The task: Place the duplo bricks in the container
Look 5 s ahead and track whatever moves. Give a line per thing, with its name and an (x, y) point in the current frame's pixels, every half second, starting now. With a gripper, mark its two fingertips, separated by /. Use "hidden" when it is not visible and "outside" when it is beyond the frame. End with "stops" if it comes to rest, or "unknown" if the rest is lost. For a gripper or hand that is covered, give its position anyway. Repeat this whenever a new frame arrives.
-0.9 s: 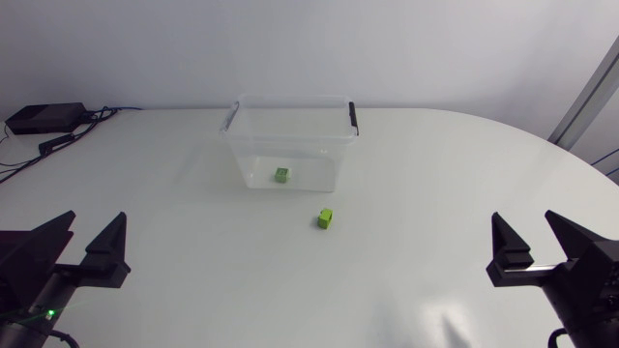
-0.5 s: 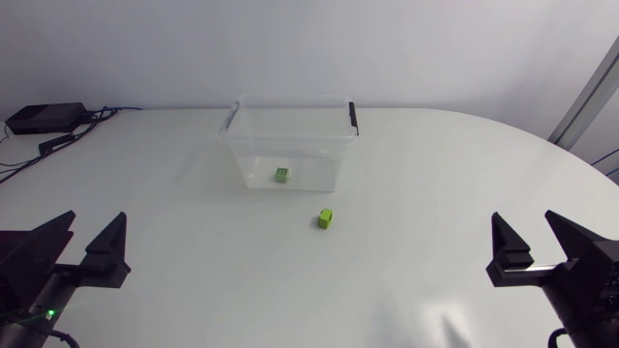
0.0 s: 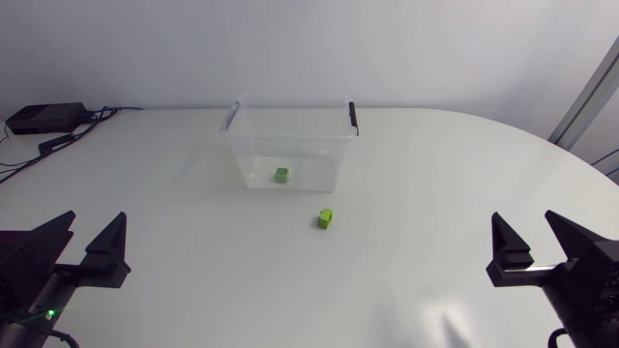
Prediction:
lime green duplo brick: (325, 218) (325, 218) (325, 218) (325, 218) (325, 218) (325, 218) (328, 218) (333, 129) (326, 125) (301, 152) (295, 158)
robot's right gripper: (486, 218)/(541, 216) (482, 215)/(536, 213) (434, 183)/(482, 186) (357, 204)/(399, 208) (309, 221)/(348, 226) (314, 224)/(336, 226) (326, 223)/(335, 222) (325, 132)/(337, 133) (319, 123)/(341, 123) (336, 105)/(377, 106) (436, 23)/(498, 29)

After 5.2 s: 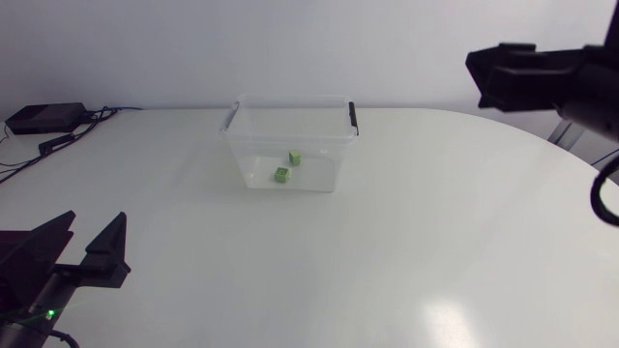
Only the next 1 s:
robot's right gripper: (459, 66)/(523, 66) (576, 127)/outside (585, 175)/outside

